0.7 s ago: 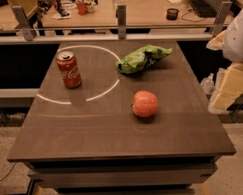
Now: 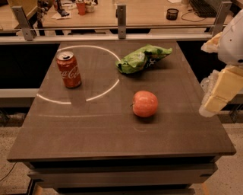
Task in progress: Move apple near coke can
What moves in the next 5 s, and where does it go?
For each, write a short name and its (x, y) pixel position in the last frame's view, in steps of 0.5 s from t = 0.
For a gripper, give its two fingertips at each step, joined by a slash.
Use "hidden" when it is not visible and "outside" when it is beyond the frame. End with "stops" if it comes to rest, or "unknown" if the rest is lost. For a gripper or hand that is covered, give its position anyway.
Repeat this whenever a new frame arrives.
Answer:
robot gripper: (203, 113)/(203, 48) (180, 121)/(189, 58) (158, 128)/(175, 68) (143, 127)/(163, 70) (135, 126)/(155, 72) (133, 127)/(152, 74) (131, 128)/(149, 77) (133, 128)/(148, 83) (134, 119)/(142, 93) stops

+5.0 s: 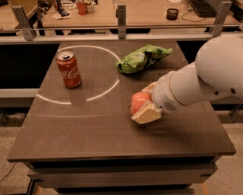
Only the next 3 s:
red apple: (143, 105) (138, 90) (131, 74) (117, 67) (104, 66) (94, 68) (88, 72)
robot gripper: (133, 118)/(141, 93) (127, 102)/(138, 78) (120, 85)/(134, 63) (105, 76)/(120, 57) (92, 74)/(107, 57) (82, 77)/(97, 60) (77, 82)/(92, 64)

